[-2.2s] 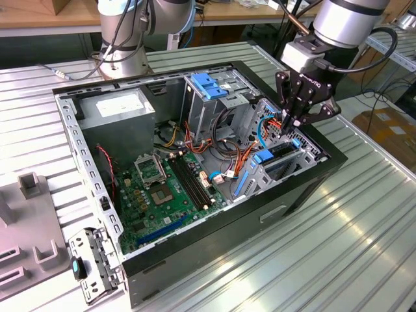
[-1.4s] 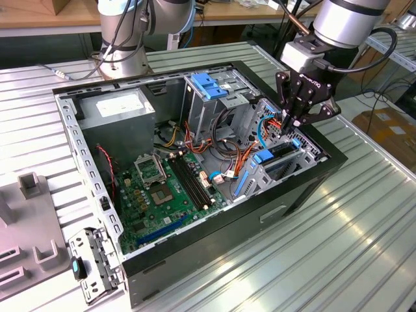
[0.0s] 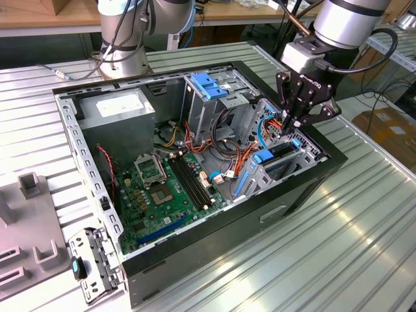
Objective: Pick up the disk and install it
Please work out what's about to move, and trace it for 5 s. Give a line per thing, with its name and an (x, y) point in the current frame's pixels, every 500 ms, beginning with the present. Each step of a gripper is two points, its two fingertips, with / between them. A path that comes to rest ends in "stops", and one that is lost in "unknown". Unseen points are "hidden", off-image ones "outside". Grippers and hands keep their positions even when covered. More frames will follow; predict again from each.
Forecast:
gripper: (288, 128)/(290, 130) (289, 131)/(292, 133) (288, 133)/(291, 135) (286, 136)/(288, 138) (286, 137)/(288, 139) stops

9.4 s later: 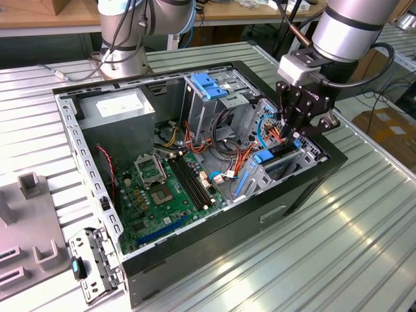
gripper: (286, 137)/(290, 141) (288, 133)/(293, 138) (289, 134)/(292, 137) (290, 135)/(291, 135) (290, 135)/(291, 135) (290, 135)/(290, 135) (289, 135)/(290, 135) (289, 135)/(290, 135) (291, 133)/(291, 133) stops

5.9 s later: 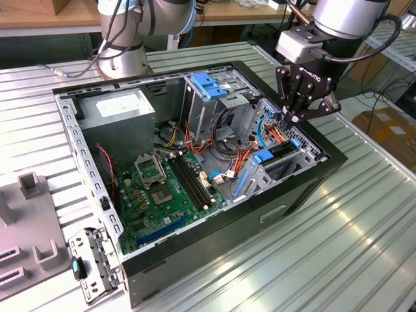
gripper: (288, 126)/(289, 126) (287, 121)/(287, 122) (286, 117)/(286, 117) (286, 112)/(286, 112) (285, 112)/(285, 112) (284, 112)/(284, 112) (285, 114)/(285, 114) (281, 113)/(281, 113) (283, 113)/(283, 113) (281, 112)/(284, 114) (277, 110)/(283, 114)

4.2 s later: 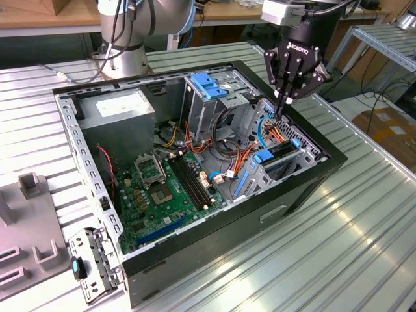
gripper: (283, 112)/(283, 112) (279, 111)/(284, 115) (276, 110)/(281, 114) (275, 112)/(281, 116) (275, 115)/(280, 118) (278, 119)/(278, 119) (279, 120)/(279, 120) (279, 121)/(285, 124) (281, 124)/(284, 125) stops

